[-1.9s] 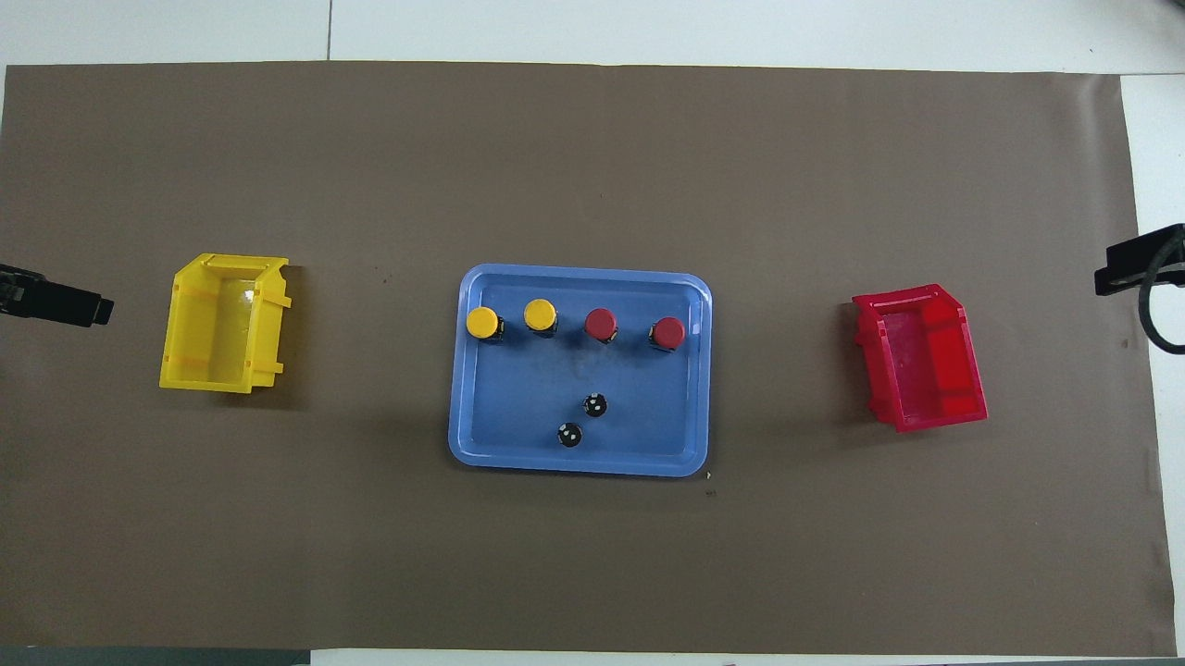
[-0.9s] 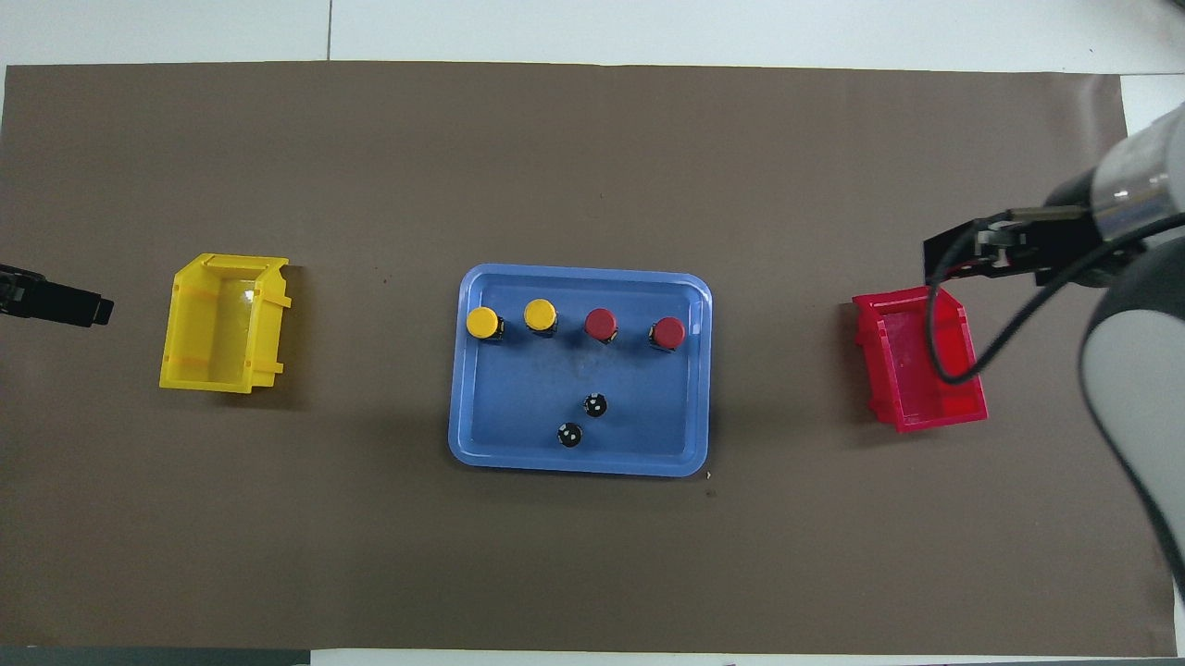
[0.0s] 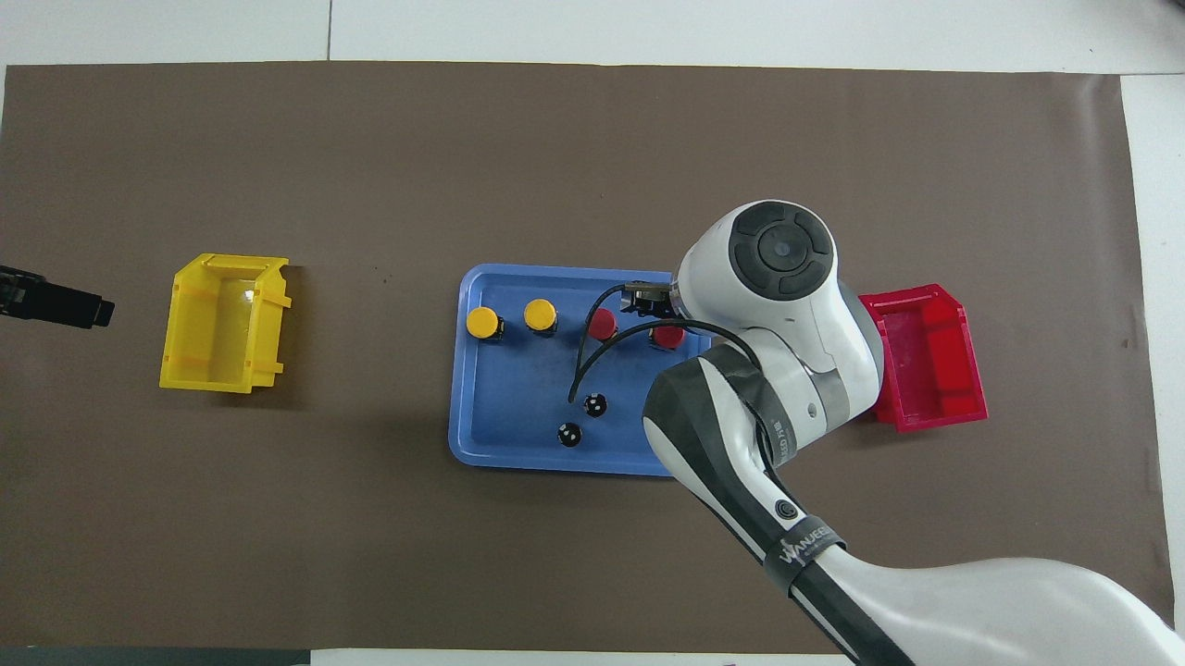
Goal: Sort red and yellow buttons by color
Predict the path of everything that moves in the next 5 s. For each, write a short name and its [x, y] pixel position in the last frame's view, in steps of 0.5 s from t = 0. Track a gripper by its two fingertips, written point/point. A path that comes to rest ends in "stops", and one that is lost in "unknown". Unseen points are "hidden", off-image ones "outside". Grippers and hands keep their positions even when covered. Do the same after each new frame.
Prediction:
red button: [667, 335] hidden hidden hidden hidden [892, 304] hidden hidden hidden [928, 383] [928, 383]
yellow button: [485, 324] [485, 324] [485, 324] [485, 324] [485, 324] [485, 324] [485, 324] hidden [404, 337] [309, 315] [206, 303]
robot's left gripper: [97, 311]/[2, 288] [76, 311]/outside [80, 312]/outside [117, 307]/[22, 286] [355, 302]/[273, 295] [471, 307]/[414, 305] [496, 308]/[445, 307] [504, 320]/[461, 319] [484, 333]/[454, 333] [285, 300]/[251, 300] [202, 296]/[169, 296]
robot's right gripper: [716, 315]/[646, 308] [702, 332]/[643, 327] [691, 337]/[643, 334] [685, 334]/[646, 331] [686, 320]/[659, 317] [918, 296]/[886, 299] [991, 346]/[962, 350] [948, 365]/[921, 370] [941, 376]/[914, 380] [949, 375]/[904, 382] [999, 337]/[926, 348]

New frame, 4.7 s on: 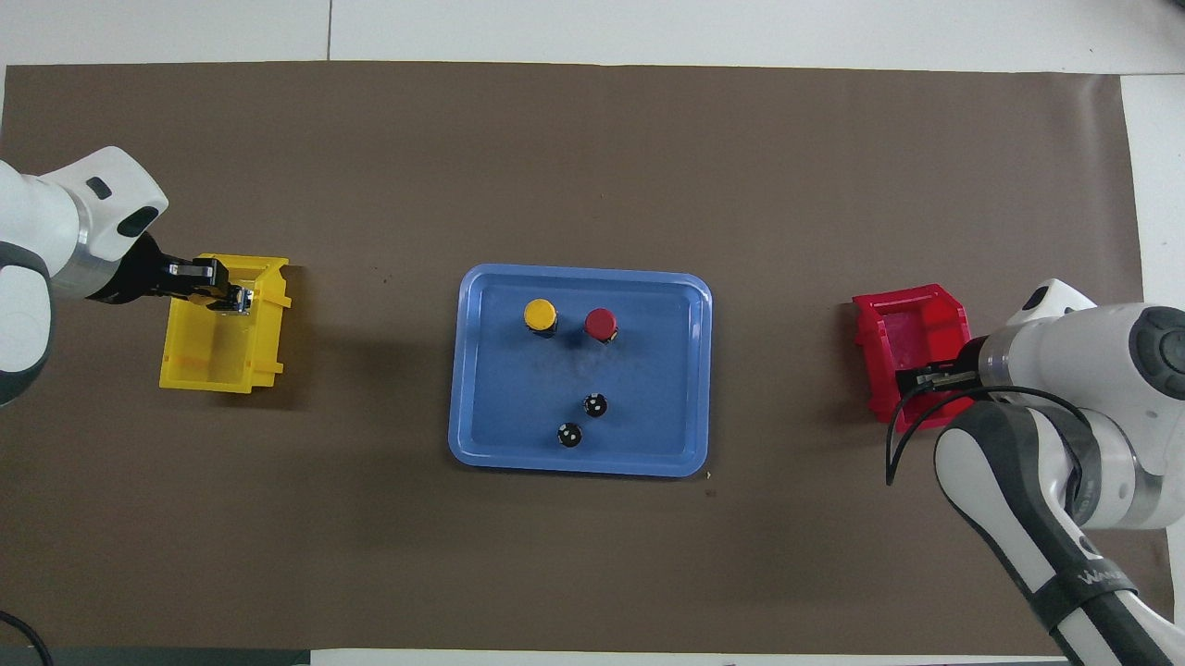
yellow button: [222, 296] [206, 313] [217, 335] [218, 342] [219, 342] [219, 342] hidden hidden [219, 342] stops
robot's left gripper: [219, 288]/[186, 288] [199, 314]/[168, 313] [221, 332]/[191, 331] [234, 337]/[182, 335] [199, 312]/[124, 308] [378, 324]/[298, 313] [520, 322]/[446, 323] [369, 284]/[290, 271] [266, 260]/[183, 247] [260, 257]/[176, 246] [252, 254]/[167, 245]
robot's right gripper: [956, 369]/[905, 377] [1045, 309]/[963, 322] [1172, 300]/[1070, 313] outside/[1116, 302] outside/[1095, 303] [1037, 277]/[930, 282] [804, 282]/[711, 276] [755, 290]/[669, 284] [672, 309]/[594, 303] [639, 316]/[577, 315] [631, 320]/[584, 319]

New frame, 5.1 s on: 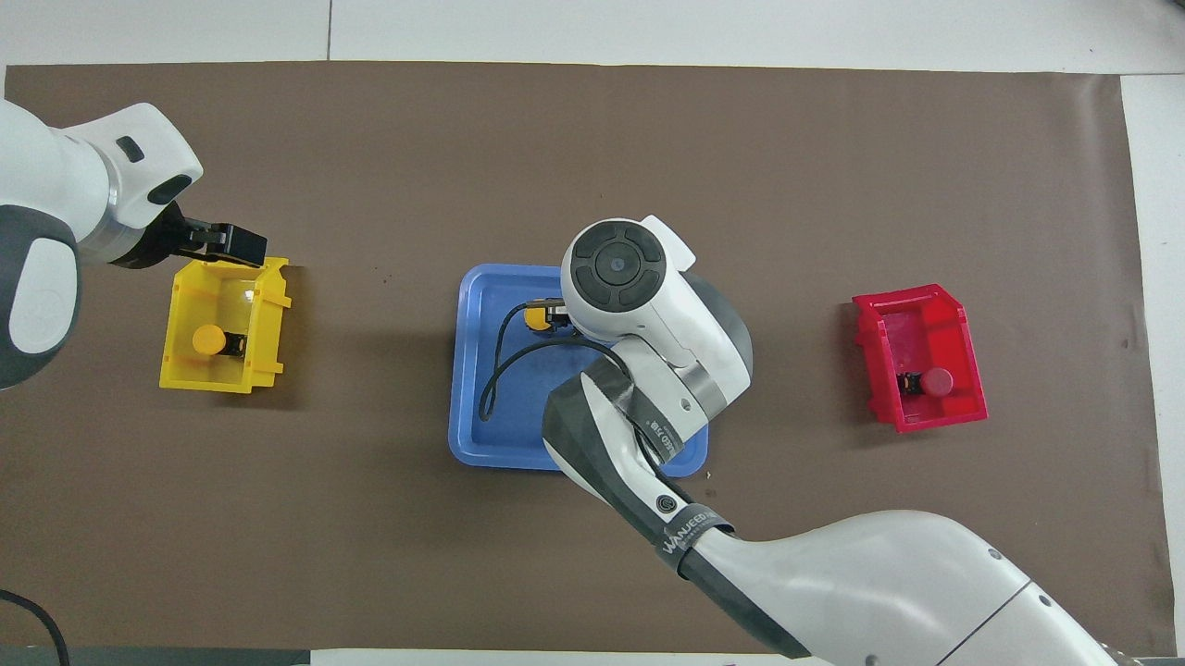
yellow button: [541, 316] [541, 316] [541, 316] [541, 316] hidden hidden [442, 270] [182, 220] [195, 249] [219, 278] [223, 285]
robot's left gripper: [251, 254]/[166, 245] [250, 253]/[165, 246] [386, 253]/[308, 254] [540, 292]/[470, 295] [566, 310]/[498, 313] [554, 313]/[525, 317] [470, 269]/[437, 275] [180, 212]/[146, 216] [193, 242]/[161, 244] [218, 271]/[187, 272] [232, 275]/[185, 277]
robot's right gripper: [630, 320]/[585, 320] [615, 320]/[584, 321] [755, 271]/[720, 276] [948, 285]/[914, 295] [957, 315]/[926, 325] [937, 327]/[907, 337] [959, 317]/[911, 332] [1081, 280]/[992, 303] outside/[1113, 291] outside/[1155, 294] outside/[1148, 303]

